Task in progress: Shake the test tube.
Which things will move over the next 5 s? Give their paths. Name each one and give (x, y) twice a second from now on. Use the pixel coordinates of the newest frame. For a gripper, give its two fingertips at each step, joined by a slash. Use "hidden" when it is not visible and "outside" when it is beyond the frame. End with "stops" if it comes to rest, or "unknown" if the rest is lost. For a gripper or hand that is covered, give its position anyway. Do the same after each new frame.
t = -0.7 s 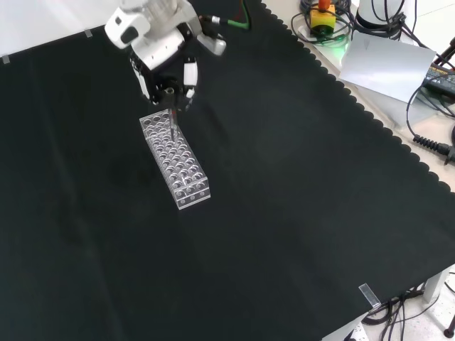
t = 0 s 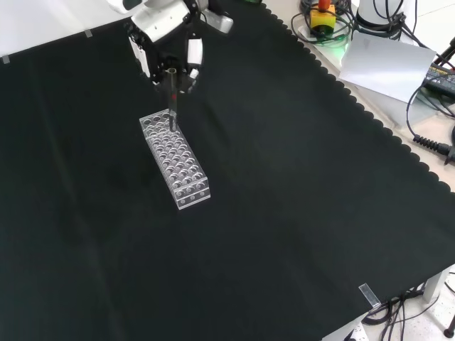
clear glass test tube: (172, 100) (175, 97) (178, 94) (176, 87) (173, 78) (170, 70) (190, 103) (194, 103) (170, 70) (157, 41) (165, 64)
black and white robot gripper: (167, 90)/(179, 88) (170, 86)/(182, 85) (173, 82)/(185, 81) (171, 76)/(183, 75) (168, 69)/(180, 67) (165, 62)/(176, 60) (184, 91)/(196, 90) (188, 92)/(200, 91) (165, 62)/(177, 60) (152, 36)/(164, 35) (160, 56)/(172, 55)

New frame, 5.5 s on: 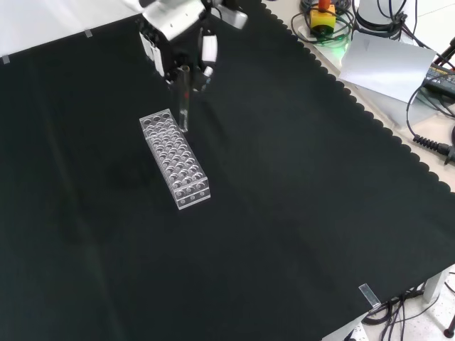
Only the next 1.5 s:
clear glass test tube: (184, 99) (183, 97) (167, 68) (157, 41)
black and white robot gripper: (179, 87)/(191, 86) (178, 85)/(190, 85) (162, 60)/(174, 59) (152, 36)/(164, 34)

